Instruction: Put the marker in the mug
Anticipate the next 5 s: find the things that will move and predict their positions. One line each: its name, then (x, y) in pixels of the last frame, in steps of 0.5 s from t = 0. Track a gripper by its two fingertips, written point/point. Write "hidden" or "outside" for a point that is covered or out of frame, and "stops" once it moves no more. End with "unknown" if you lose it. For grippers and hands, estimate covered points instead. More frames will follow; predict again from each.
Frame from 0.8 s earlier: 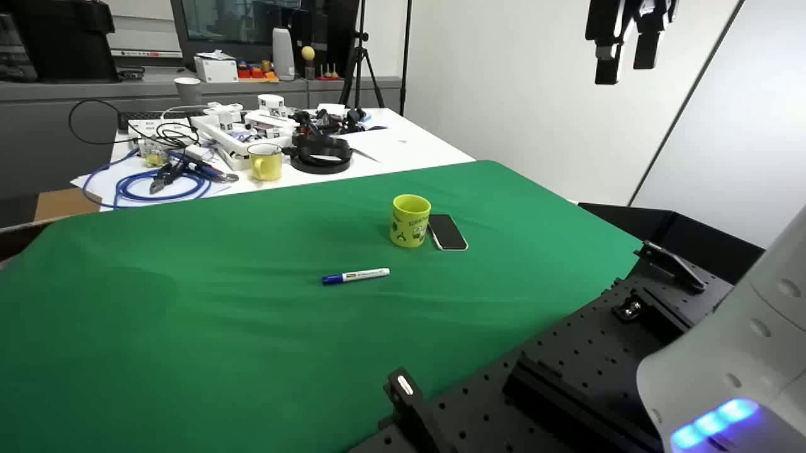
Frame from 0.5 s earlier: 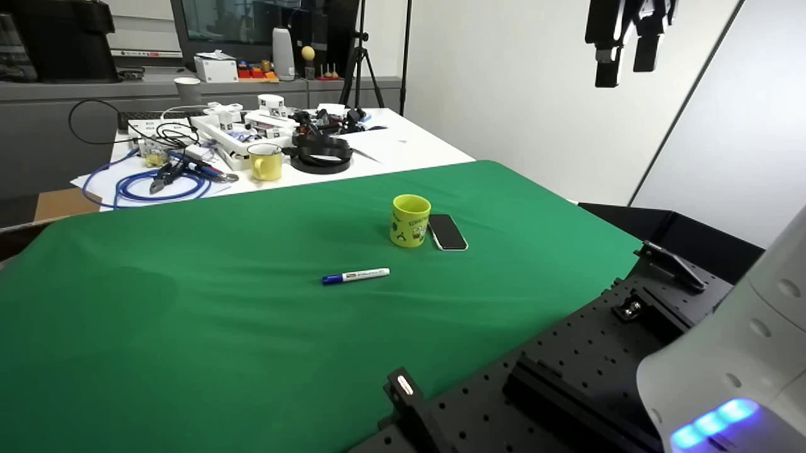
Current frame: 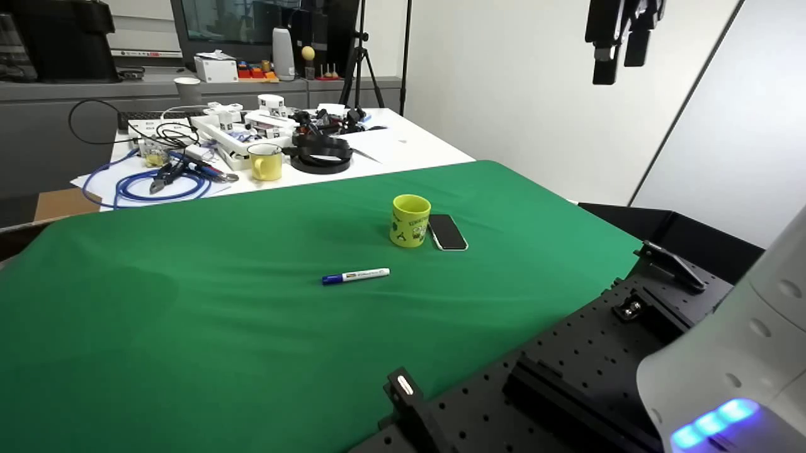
gripper: (630, 65)/(602, 81) (536, 48)/(531, 67) (449, 46)/(451, 66) (455, 45)/(456, 64) (406, 82)/(414, 107) (353, 171)/(366, 194) (340, 188)/(351, 208) (343, 195)/(354, 215) (351, 226)/(361, 249) (357, 244)/(369, 269) (361, 256)/(373, 282)

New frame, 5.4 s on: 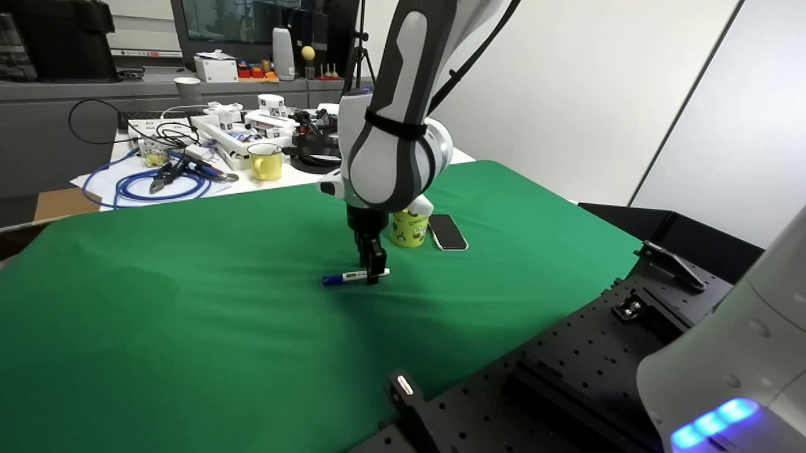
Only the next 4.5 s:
white marker with blue cap: (355, 276) (355, 271) (373, 259) (402, 231) (419, 209) (425, 198) (430, 187) (426, 191) (418, 200) (410, 210)
gripper: (365, 264)/(372, 280) (368, 265)/(370, 270) (380, 259)/(382, 263) (416, 222)/(419, 225) (428, 189)/(432, 190) (439, 164)/(443, 165) (445, 167)/(449, 169) (424, 188)/(428, 190) (408, 182)/(421, 190) (400, 150)/(420, 165)

